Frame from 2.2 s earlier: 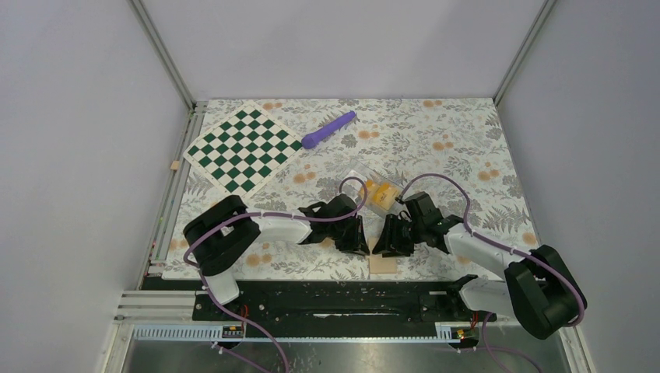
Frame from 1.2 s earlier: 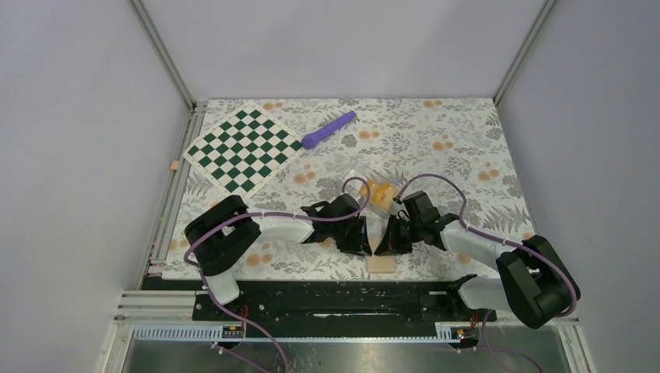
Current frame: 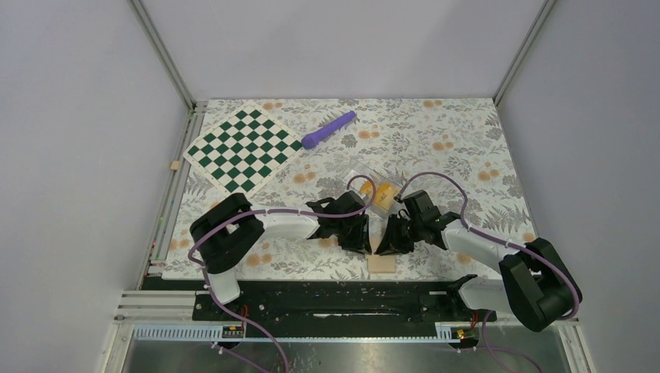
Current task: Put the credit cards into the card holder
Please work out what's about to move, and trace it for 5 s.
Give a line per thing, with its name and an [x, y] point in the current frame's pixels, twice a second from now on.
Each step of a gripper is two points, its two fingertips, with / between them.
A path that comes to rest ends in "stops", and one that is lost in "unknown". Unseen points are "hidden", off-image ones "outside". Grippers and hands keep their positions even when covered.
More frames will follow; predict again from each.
robot's right gripper: [377, 252]/[379, 253] [378, 252]/[380, 253] [376, 252]/[376, 252] [377, 251]/[377, 251] [377, 252]/[377, 252] [378, 252]/[378, 252] [380, 252]/[388, 253] stops

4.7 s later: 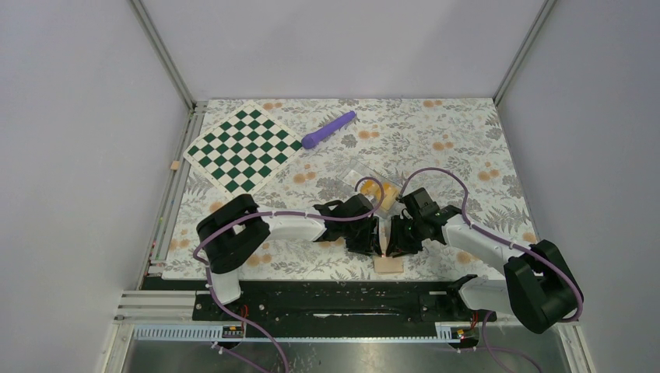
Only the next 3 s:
robot's left gripper: [371, 253]/[381, 254] [373, 253]/[381, 253] [374, 254]/[381, 254] [364, 252]/[381, 252] [301, 208]/[320, 203] [229, 208]/[259, 202] [223, 191]/[253, 187]
robot's right gripper: [387, 254]/[392, 255] [386, 255]/[392, 255] [386, 255]/[392, 255] [383, 252]/[396, 253] [400, 219]/[427, 222] [426, 208]/[455, 208] [434, 188]/[462, 191]

